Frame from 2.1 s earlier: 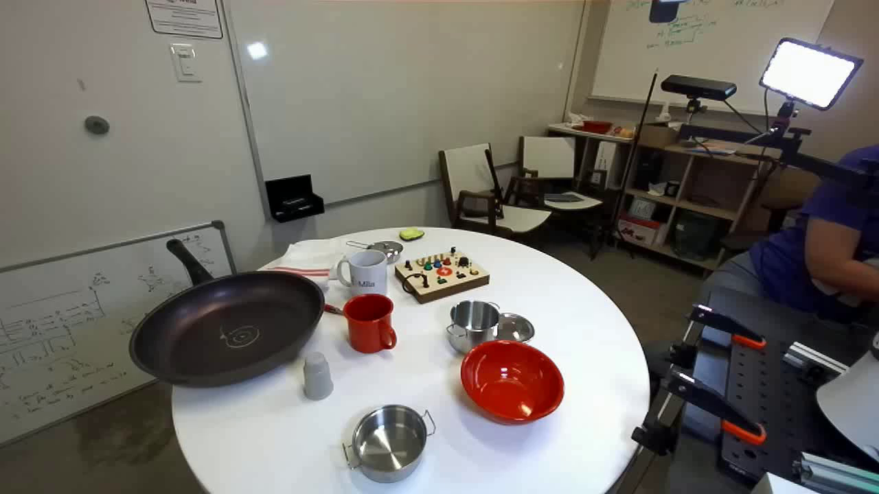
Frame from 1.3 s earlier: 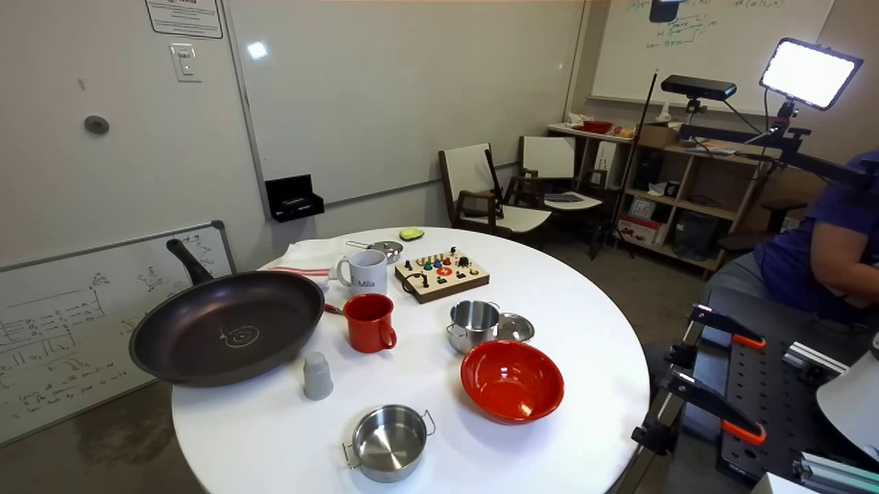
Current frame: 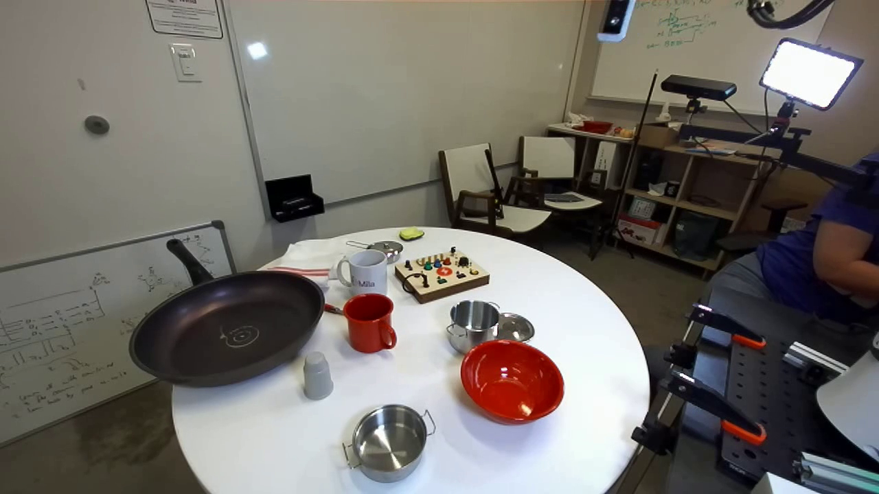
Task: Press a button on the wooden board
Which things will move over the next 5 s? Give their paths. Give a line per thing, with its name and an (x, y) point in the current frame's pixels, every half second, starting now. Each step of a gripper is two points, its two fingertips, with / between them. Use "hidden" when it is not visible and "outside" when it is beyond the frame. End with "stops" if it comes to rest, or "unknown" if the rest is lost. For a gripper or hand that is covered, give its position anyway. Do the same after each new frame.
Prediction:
gripper: (604, 33)/(601, 40) (567, 119)/(550, 132) (544, 164)/(525, 180) (537, 172)/(517, 187) (534, 174)/(514, 189) (504, 186)/(490, 200) (479, 207)/(464, 222) (460, 207)/(444, 221) (459, 207)/(443, 222) (458, 226)/(439, 239) (462, 233)/(441, 246)

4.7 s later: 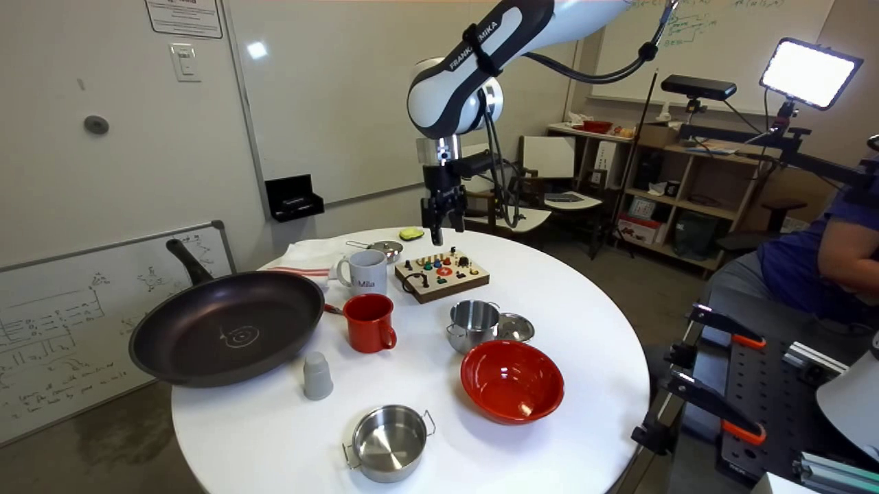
gripper: (460, 231)/(440, 244) (461, 233)/(440, 246) (458, 239)/(437, 252) (451, 236)/(430, 249) (452, 236)/(432, 250) (442, 232)/(422, 246) (453, 231)/(433, 246) (468, 253)/(456, 263) (459, 262)/(458, 263) (458, 265)/(458, 266) (454, 268)/(454, 269)

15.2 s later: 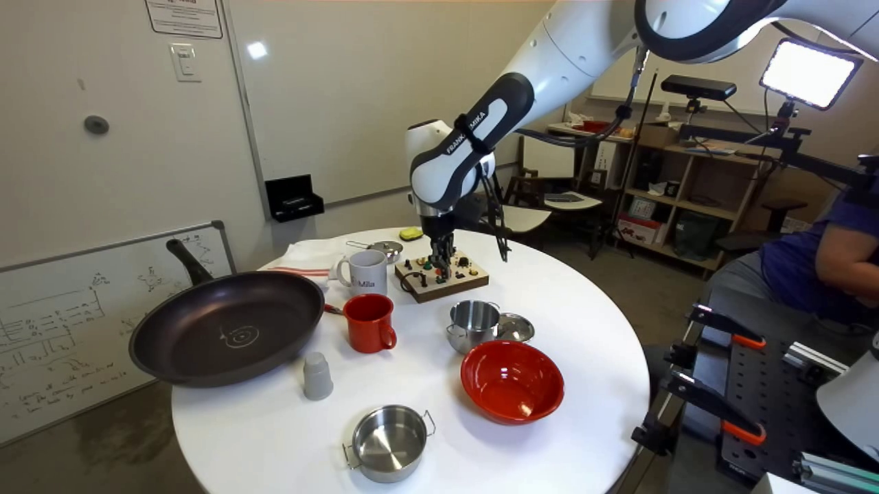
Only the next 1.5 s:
gripper: (447, 276)/(447, 277) (437, 247)/(436, 248) (463, 212)/(462, 213) (472, 212)/(470, 213)

